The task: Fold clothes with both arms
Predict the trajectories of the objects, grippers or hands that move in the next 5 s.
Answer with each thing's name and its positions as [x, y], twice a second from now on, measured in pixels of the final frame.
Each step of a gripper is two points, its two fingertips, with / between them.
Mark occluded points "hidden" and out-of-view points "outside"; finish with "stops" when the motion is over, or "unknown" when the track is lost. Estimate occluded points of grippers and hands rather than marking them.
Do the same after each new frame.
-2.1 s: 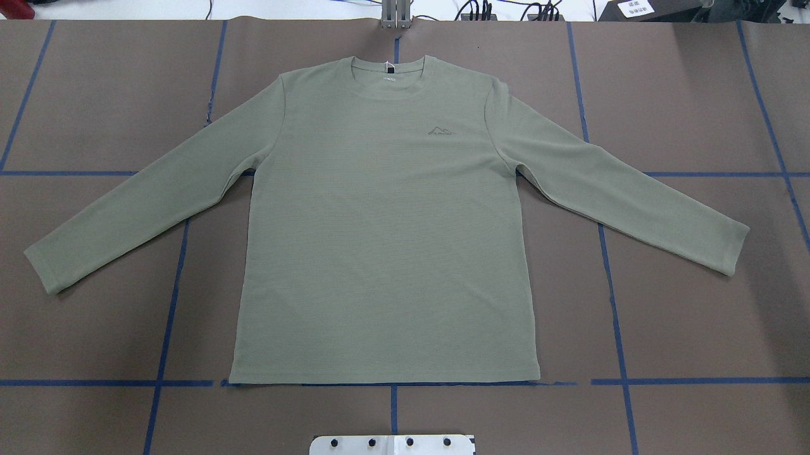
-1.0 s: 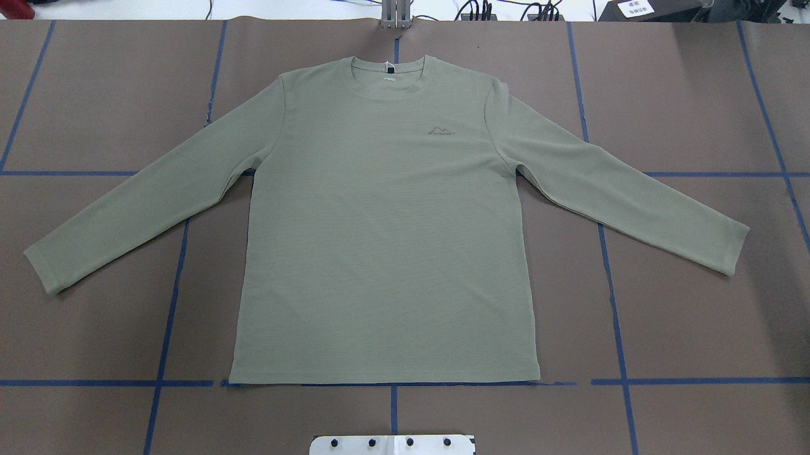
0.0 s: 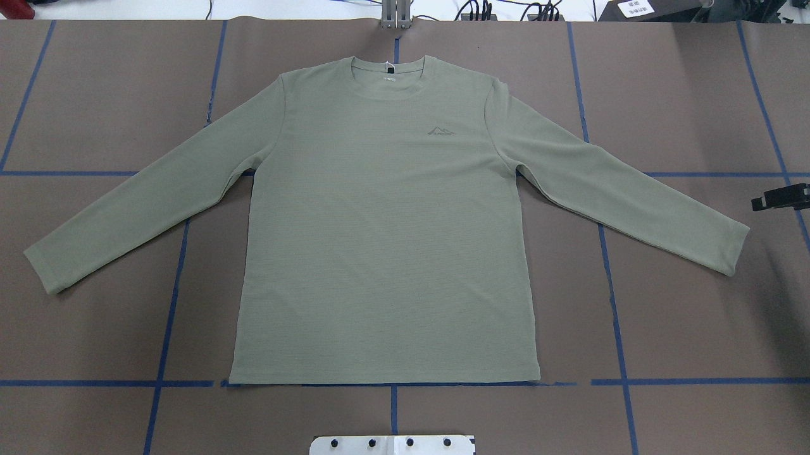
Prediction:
green long-sleeve shirt: [386, 221] [386, 221] [386, 221] [386, 221] [386, 221] [386, 221] [381, 220] [371, 220] [362, 221] stops
robot's right gripper: [754, 206]/[793, 205] [727, 218]/[762, 218] [724, 229]/[759, 229] [723, 233]/[753, 232] [728, 230]/[733, 229] [711, 210]/[712, 210] [646, 146]/[648, 146] [529, 87]/[530, 87] [390, 59]/[391, 59] [323, 104]/[324, 104] [287, 107]/[289, 107]

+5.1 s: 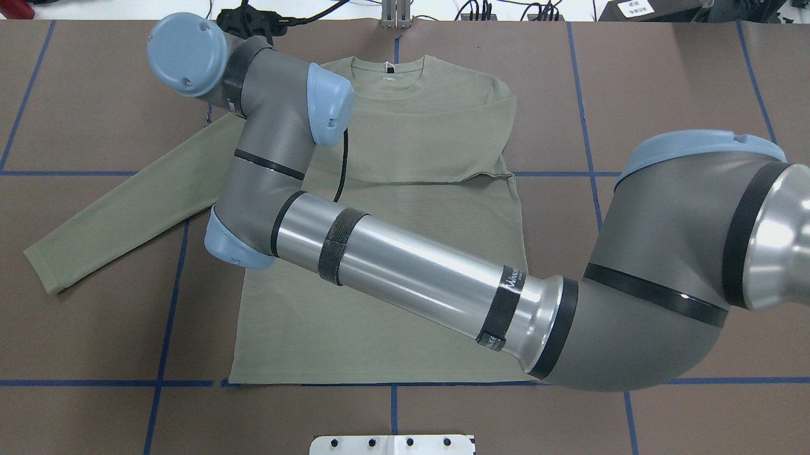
robot's left gripper: outside outside outside outside/[14, 179] outside/[3, 243] outside/[35, 281] [19, 267]/[53, 295] [34, 274]/[64, 299] [41, 269]/[69, 292] stops
robot's right gripper: [284, 108]/[289, 109] [252, 101]/[290, 103] [305, 76]/[356, 81] [440, 55]/[490, 52] [545, 61]/[593, 53] [560, 67]/[608, 59] stops

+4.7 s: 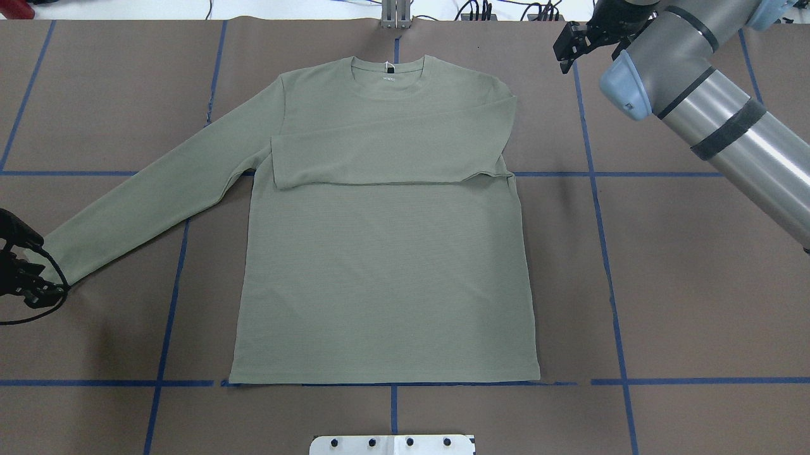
green long-sleeve shirt: [358, 226] [358, 226] [359, 225] [362, 224] [369, 221] [377, 221] [383, 222] stops
robot's left gripper: [42, 270]/[66, 290] [43, 274]/[63, 290] [56, 278]/[58, 280] [68, 239]/[69, 240] [114, 135]/[115, 136] [222, 58]/[223, 59] [356, 79]/[358, 79] [433, 130]/[435, 130] [443, 144]/[459, 145] [383, 122]/[427, 133] [252, 63]/[289, 82]
robot's right gripper: [564, 70]/[612, 62] [564, 70]/[612, 62] [564, 71]/[611, 62] [578, 72]/[625, 64] [622, 65]/[669, 53] [631, 65]/[678, 52] [631, 63]/[678, 51] [631, 64]/[678, 51] [628, 67]/[674, 54] [598, 74]/[644, 62] [520, 82]/[568, 76]

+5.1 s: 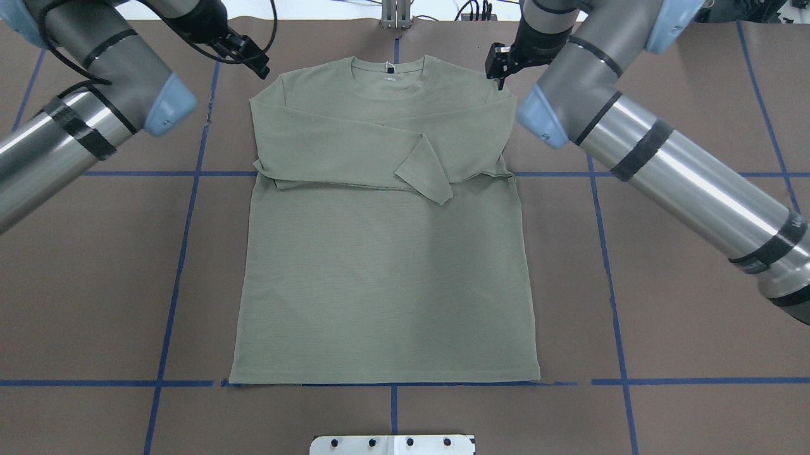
robot's left gripper: [231, 56]/[268, 76] [169, 45]/[201, 66] [163, 47]/[195, 68] [162, 48]/[194, 68] [163, 47]/[194, 68] [163, 47]/[195, 67] [164, 46]/[195, 66] [168, 43]/[200, 63] [169, 42]/[202, 61] [168, 42]/[201, 62] [174, 56]/[212, 71]
robot's right gripper: [501, 87]/[549, 81] [417, 127]/[462, 121] [398, 157]/[437, 150] [387, 158]/[420, 151] [388, 166]/[415, 159] [394, 169]/[415, 164] [403, 164]/[406, 164] [430, 143]/[431, 143] [474, 133]/[474, 133] [480, 132]/[489, 126] [470, 128]/[511, 113]

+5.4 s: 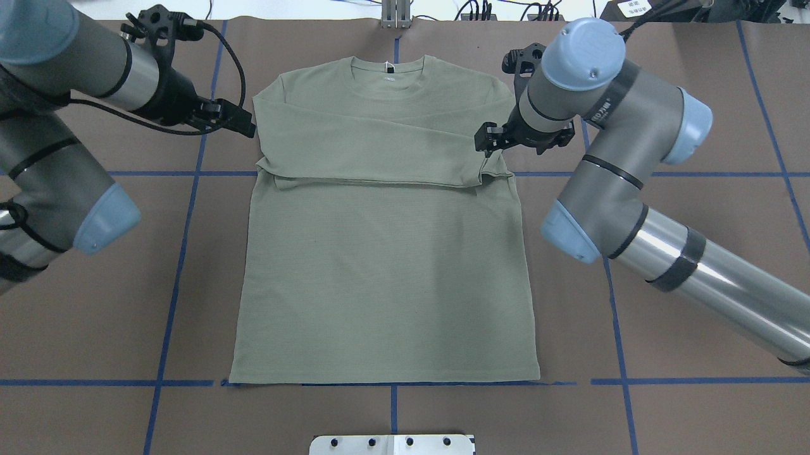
robot's left gripper: [209, 128]/[253, 135] [222, 240]/[270, 236] [223, 322]/[266, 309] [224, 355]/[267, 342] [225, 368]/[268, 355] [229, 370]/[267, 358] [238, 372]/[264, 365] [250, 371]/[256, 369] [263, 375]/[265, 374] [275, 373]/[277, 372] [278, 374]/[280, 373]
robot's right gripper: [489, 154]/[536, 152] [517, 227]/[565, 242] [518, 264]/[561, 285] [519, 267]/[562, 287] [519, 266]/[562, 287] [518, 266]/[561, 287] [518, 266]/[561, 287] [522, 269]/[565, 290] [524, 289]/[568, 318] [526, 326]/[567, 359] [503, 348]/[543, 378]

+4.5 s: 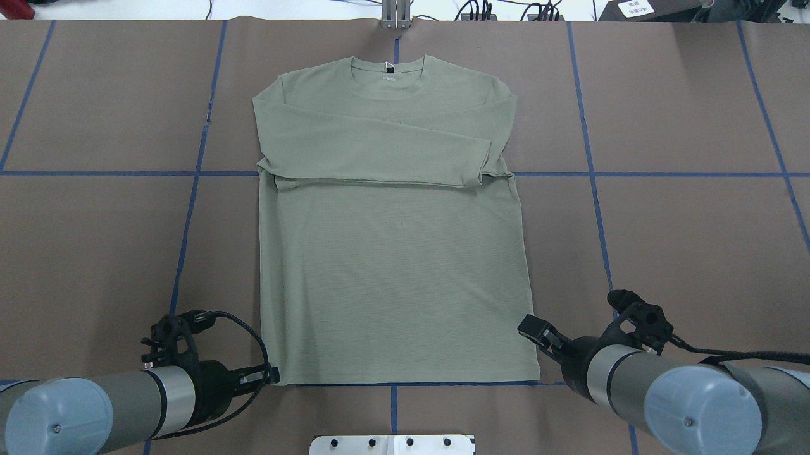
green long-sleeve shirt: [394, 225] [394, 225] [394, 225] [394, 225] [394, 225] [394, 225] [394, 232] [394, 246] [394, 269] [389, 222] [383, 191]
robot's left gripper: [276, 373]/[278, 372] [278, 374]/[280, 373] [279, 374]/[281, 374] [279, 374]/[281, 373] [279, 374]/[281, 373] [279, 374]/[281, 373] [280, 374]/[282, 373] [278, 386]/[280, 385] [241, 378]/[244, 377] [267, 240]/[270, 240] [247, 130]/[249, 129]
robot's right gripper: [524, 329]/[565, 362] [502, 349]/[541, 378] [509, 354]/[548, 380] [515, 357]/[551, 381] [515, 359]/[548, 381] [516, 362]/[539, 377] [527, 367]/[528, 368] [542, 365]/[543, 366] [588, 364]/[589, 365] [551, 275]/[552, 276] [530, 171]/[531, 171]

